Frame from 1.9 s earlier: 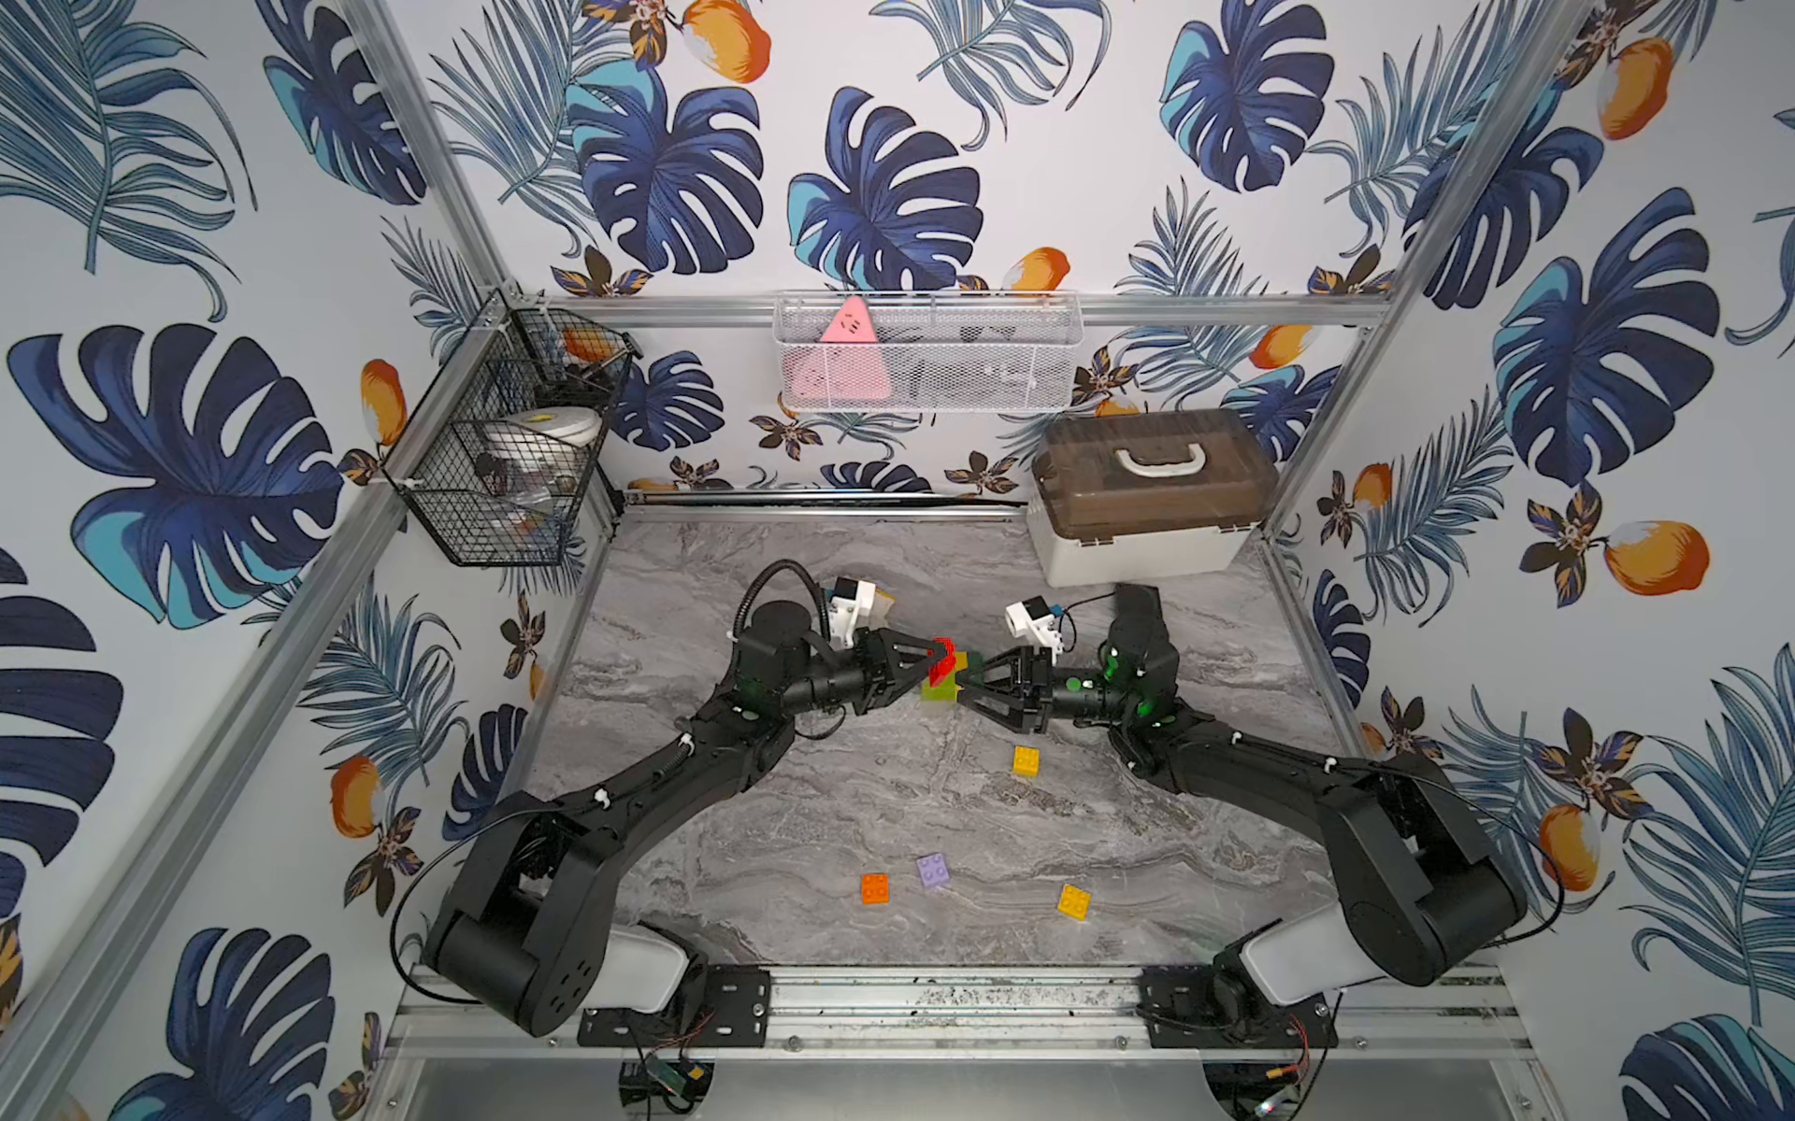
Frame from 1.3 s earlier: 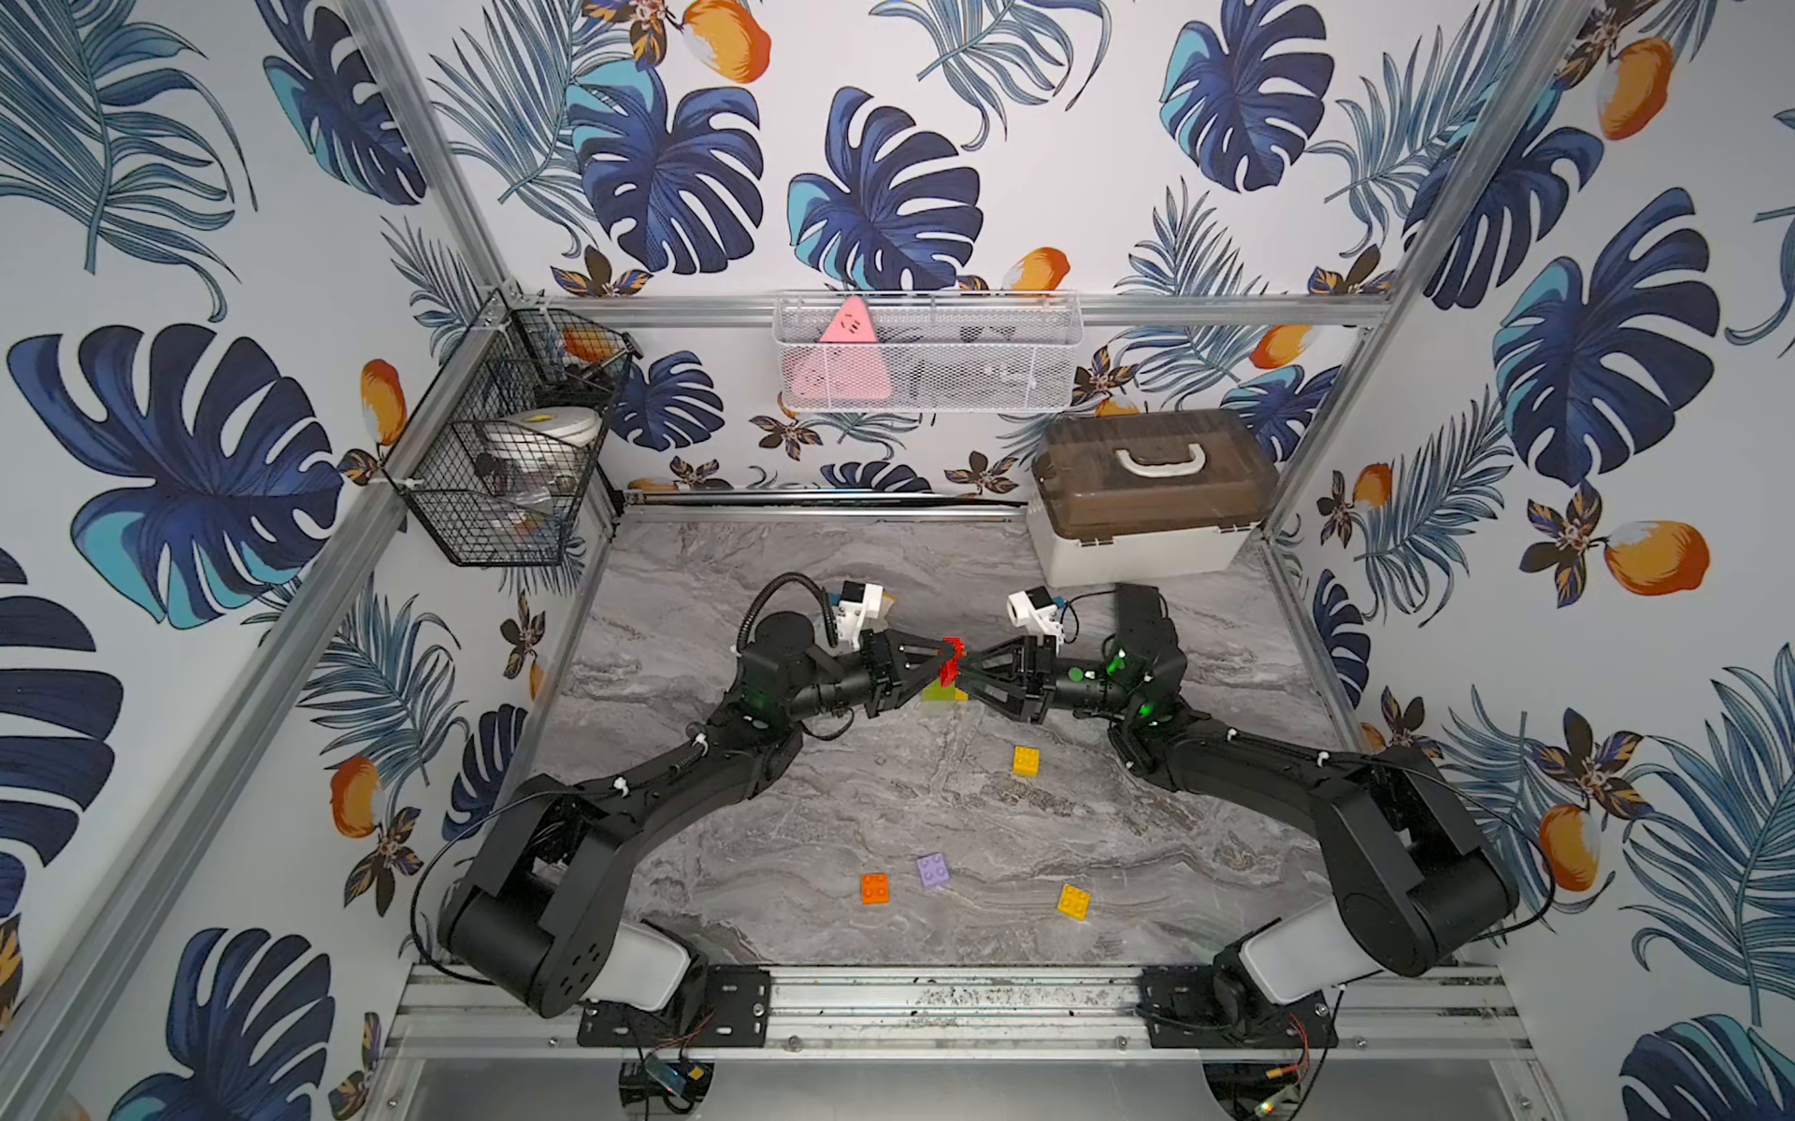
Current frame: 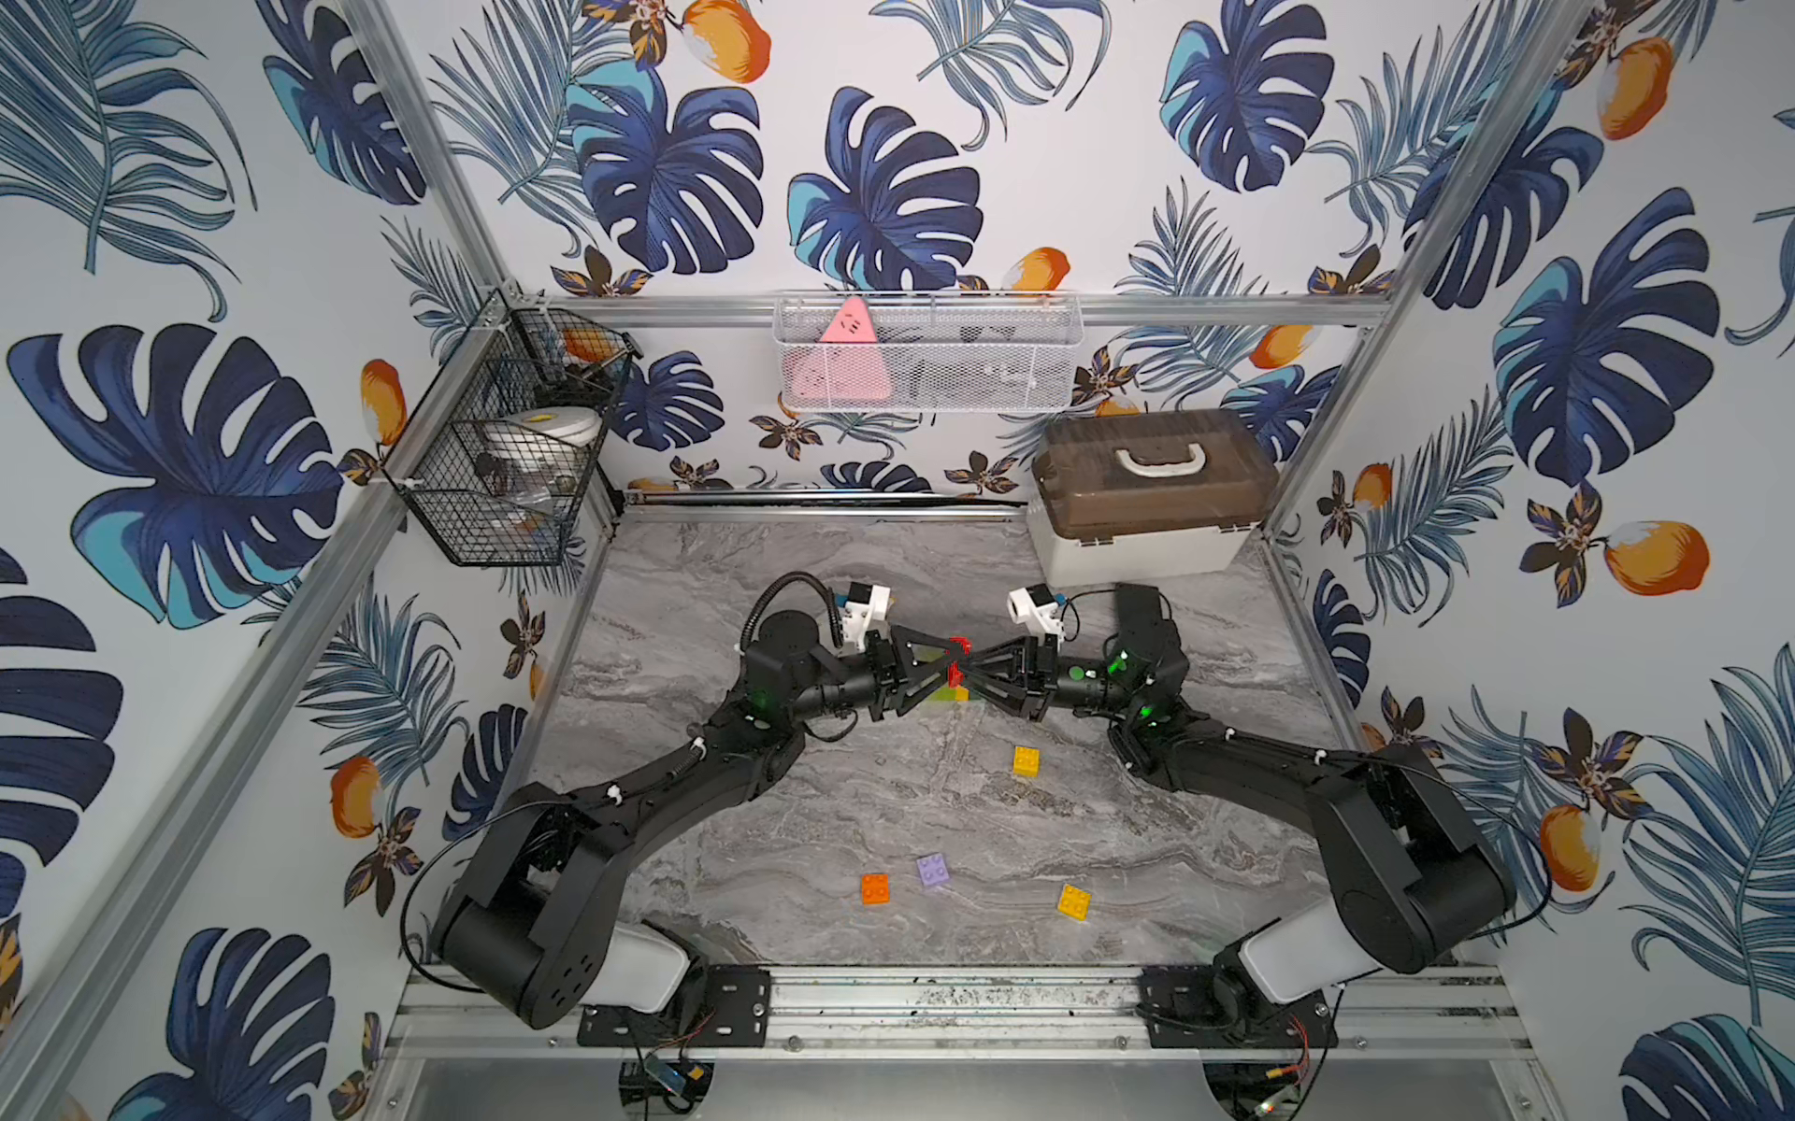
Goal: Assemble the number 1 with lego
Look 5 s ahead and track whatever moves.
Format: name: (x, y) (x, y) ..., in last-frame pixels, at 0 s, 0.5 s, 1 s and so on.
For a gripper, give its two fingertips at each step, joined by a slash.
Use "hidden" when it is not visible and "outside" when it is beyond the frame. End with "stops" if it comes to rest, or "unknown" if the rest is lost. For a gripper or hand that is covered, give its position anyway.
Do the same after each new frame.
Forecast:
red lego brick: (956, 661) (949, 728) hidden (954, 773) stops
purple lego brick: (931, 872) (931, 872) (931, 872) (931, 872) hidden hidden hidden hidden (954, 765) stops
robot's left gripper: (953, 670)/(961, 650) (871, 674)/(901, 657) (805, 746)/(844, 736) (792, 745)/(834, 736) (784, 749)/(830, 740) (784, 748)/(830, 739) (785, 749)/(831, 741) stops
robot's right gripper: (959, 663)/(957, 674) (946, 723)/(962, 725) (952, 789)/(972, 782) (939, 780)/(985, 767) (915, 861)/(964, 840) (918, 872)/(957, 858) (916, 868)/(937, 861) (950, 773)/(972, 766) stops

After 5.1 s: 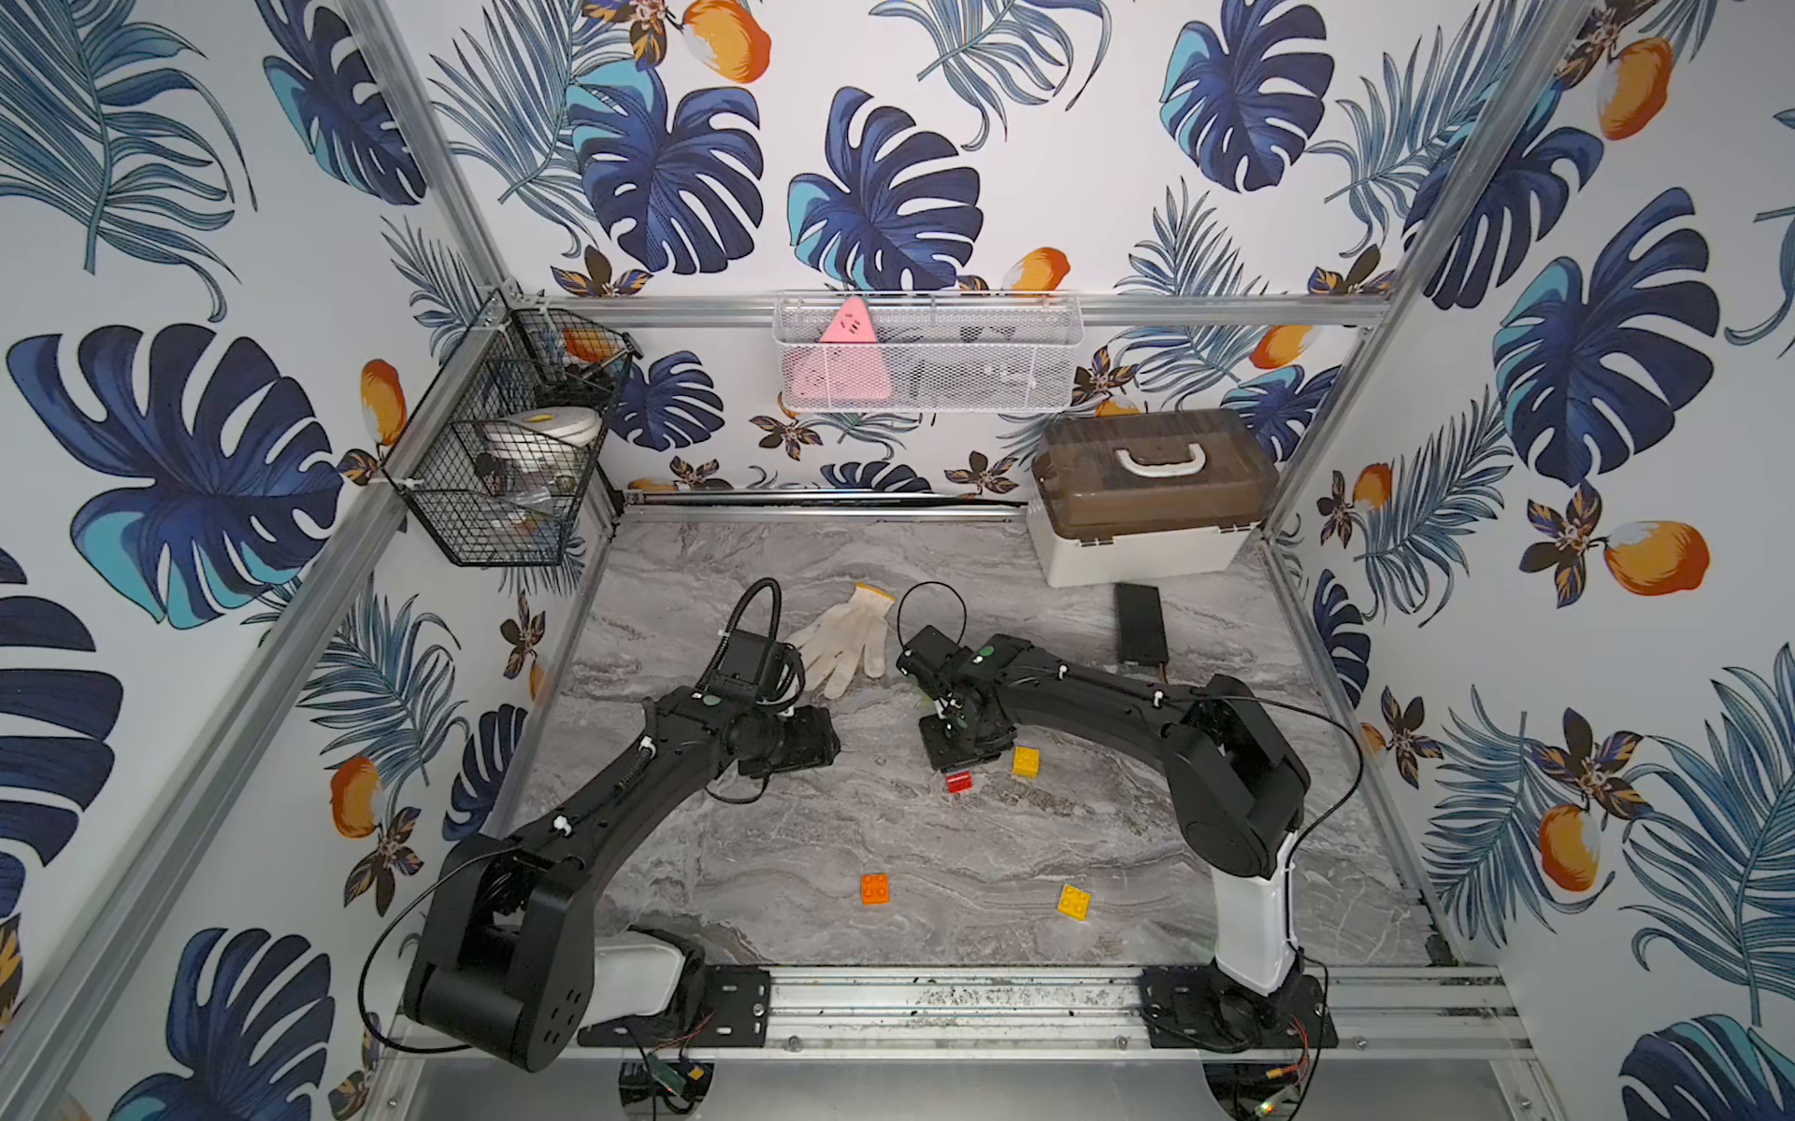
yellow lego brick: (1027, 759) (1027, 759) (1027, 759) (1027, 759) (1027, 759) (1024, 759) (1018, 737) hidden (955, 752) stops
robot's right gripper: (945, 763)/(966, 757) (945, 766)/(968, 759) (953, 742)/(1007, 734) (1019, 753)/(1065, 756) (1010, 754)/(1051, 759) (1015, 759)/(1037, 762) (986, 732)/(1007, 728) (942, 750)/(962, 741) stops

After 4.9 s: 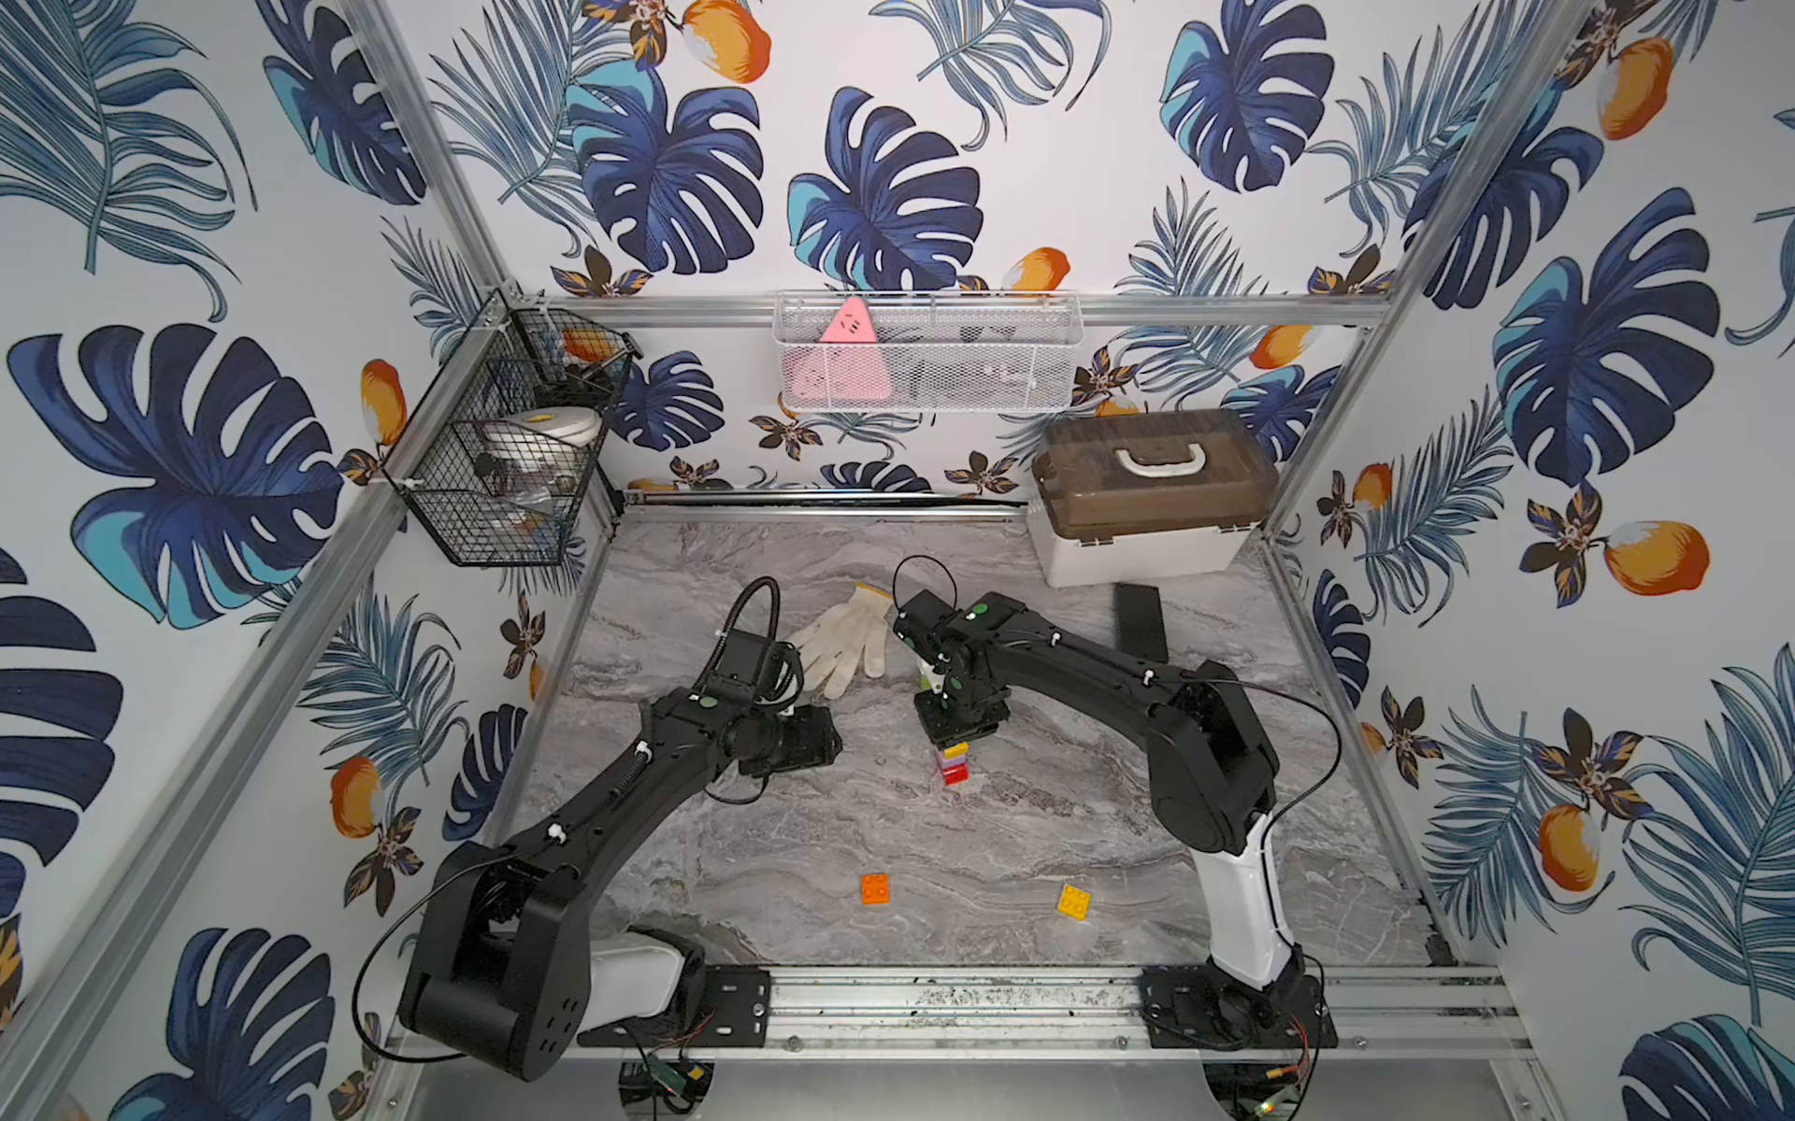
yellow lego brick: (1074, 900) (1074, 900) (1074, 900) (1074, 900) (1074, 900) (1074, 903) (1072, 905) hidden hidden (951, 743) (951, 743)
robot's right gripper: (941, 745)/(962, 738) (941, 749)/(961, 743) (942, 751)/(963, 746) (968, 755)/(1014, 746) (1070, 876)/(1119, 886) (1049, 894)/(1090, 911) (1055, 904)/(1086, 917) (1021, 835)/(1045, 840) (957, 762)/(978, 753) (952, 744)/(971, 735) (943, 747)/(962, 739)

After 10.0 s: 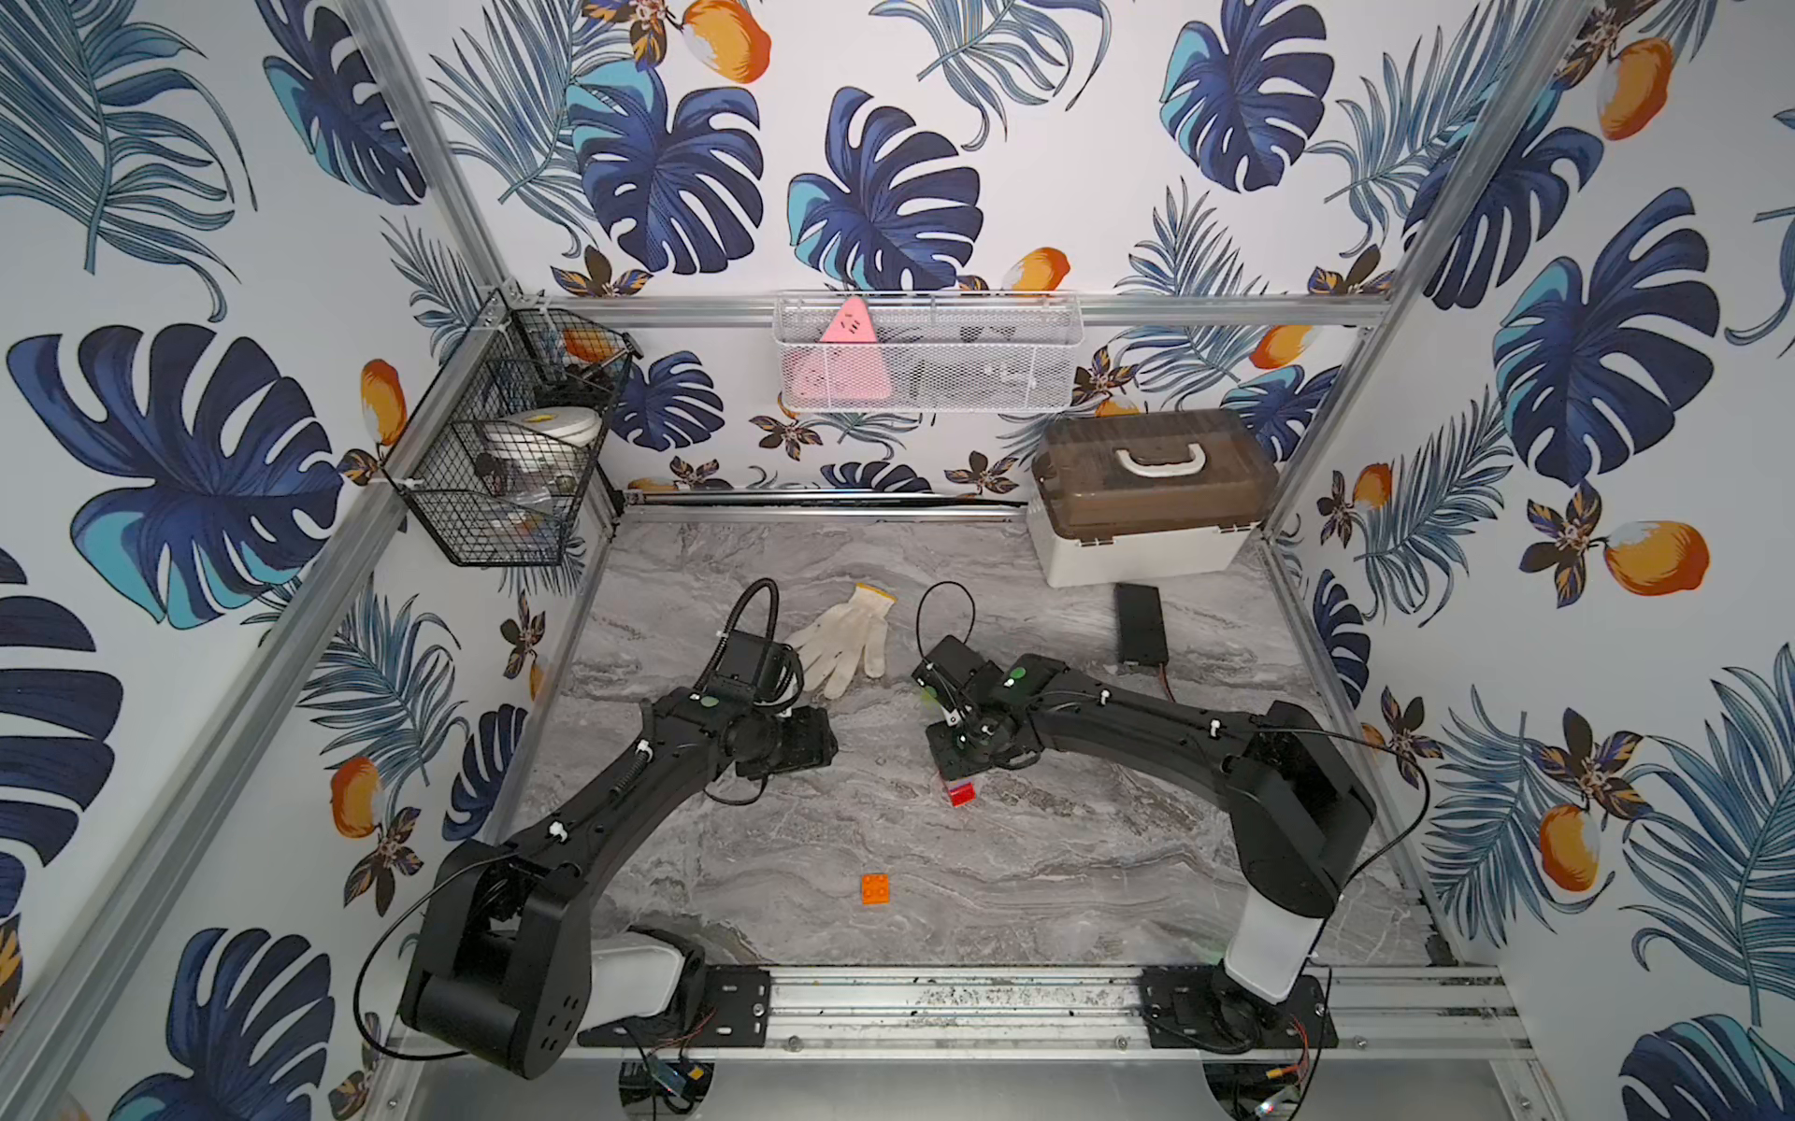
robot's left gripper: (794, 756)/(836, 747) (793, 755)/(836, 747) (793, 755)/(836, 747) (793, 755)/(836, 747) (792, 756)/(835, 747) (793, 758)/(836, 749) (795, 759)/(837, 751) (810, 776)/(854, 774) (843, 868)/(889, 867) (854, 887)/(895, 883) (863, 893)/(890, 890)
robot's right gripper: (946, 768)/(968, 761) (941, 763)/(962, 756) (943, 761)/(965, 754) (941, 769)/(962, 761) (941, 769)/(963, 762) (911, 747)/(932, 739) (926, 777)/(963, 759) (956, 738)/(1003, 727) (996, 766)/(1042, 766) (1009, 769)/(1053, 771) (1017, 768)/(1060, 769)

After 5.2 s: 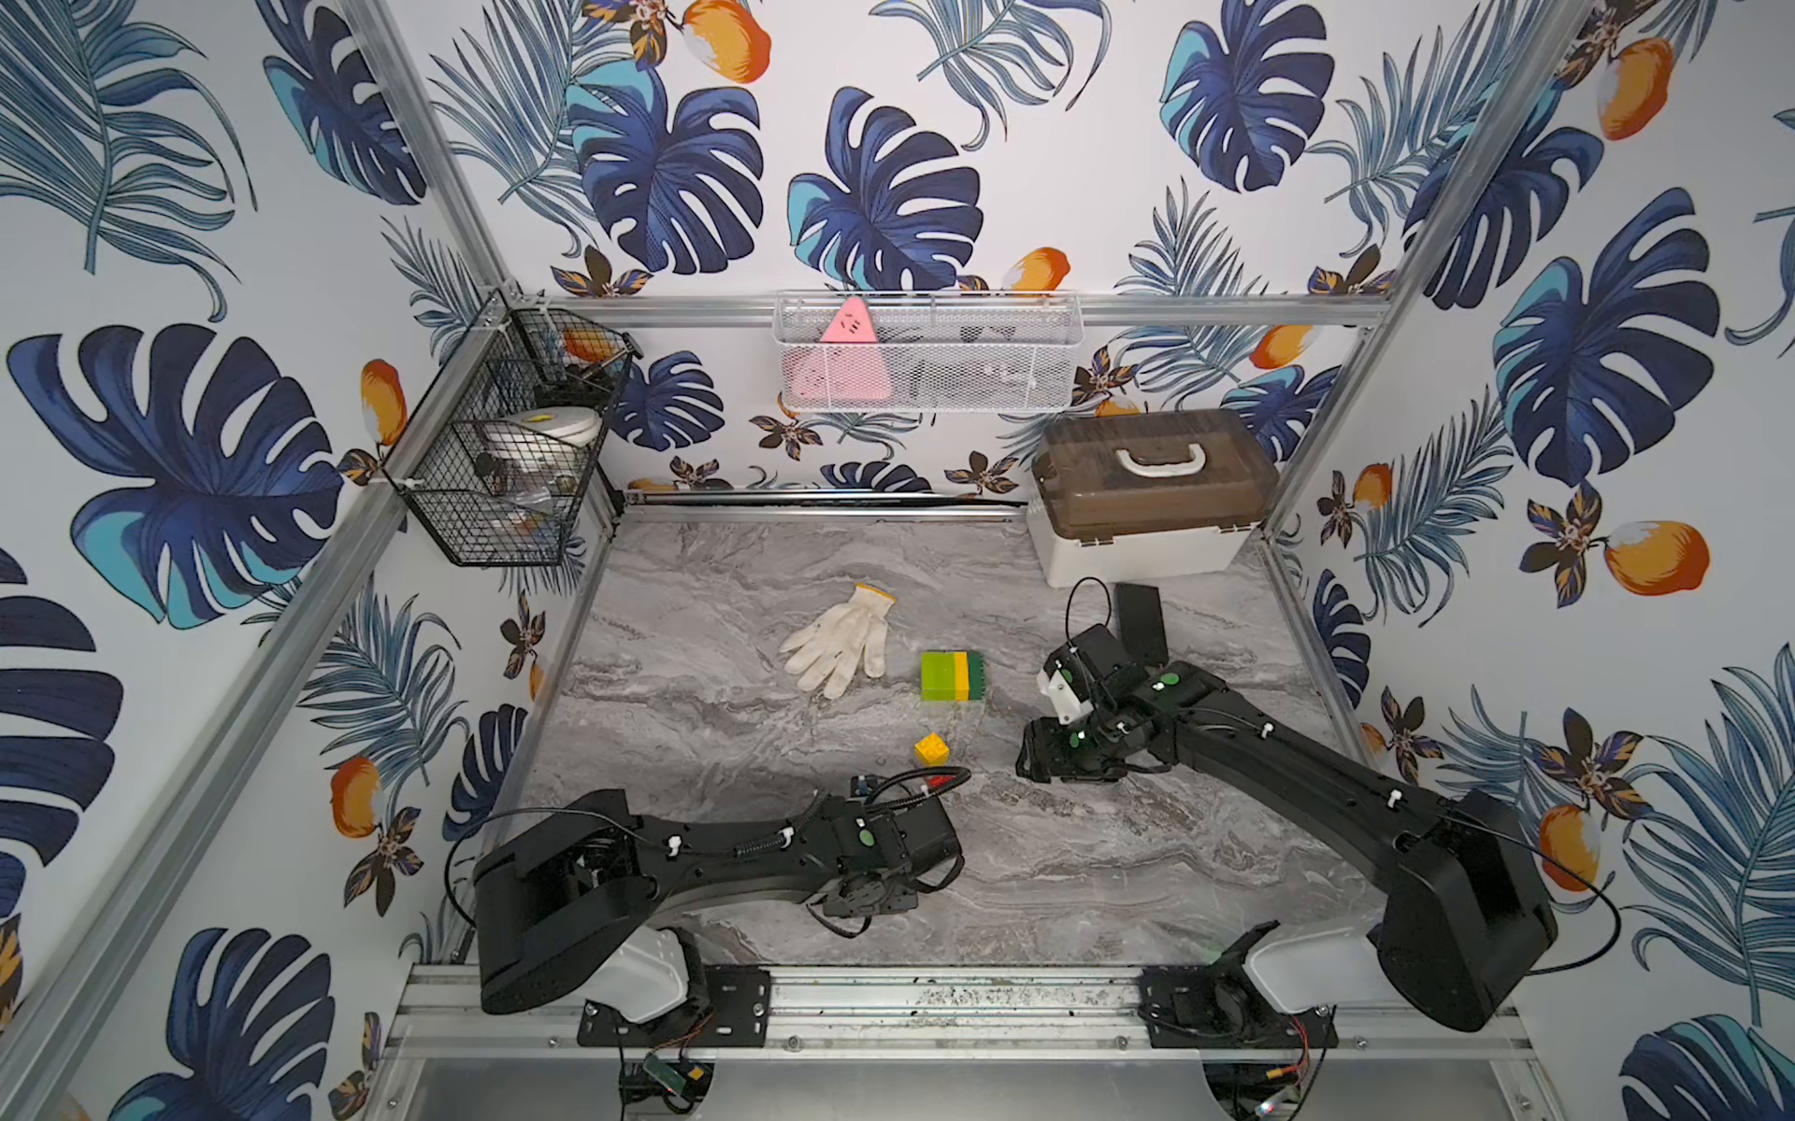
robot's left gripper: (865, 893)/(891, 890) (900, 793)/(926, 789) (898, 750)/(923, 746) (899, 744)/(923, 740) (890, 742)/(915, 737) (891, 742)/(916, 739) (897, 752)/(921, 751) (905, 753)/(929, 753) (906, 755)/(930, 756) (905, 761)/(929, 762) (897, 770)/(927, 773)
robot's right gripper: (1018, 770)/(1058, 771) (996, 775)/(1025, 775) (981, 770)/(994, 772) (968, 765)/(969, 765) (942, 770)/(943, 770) (941, 783)/(941, 784) (1004, 747)/(1005, 748) (1015, 751)/(1016, 751) (1030, 737)/(1031, 737) (1050, 722)/(1051, 723) (1059, 720)/(1059, 721)

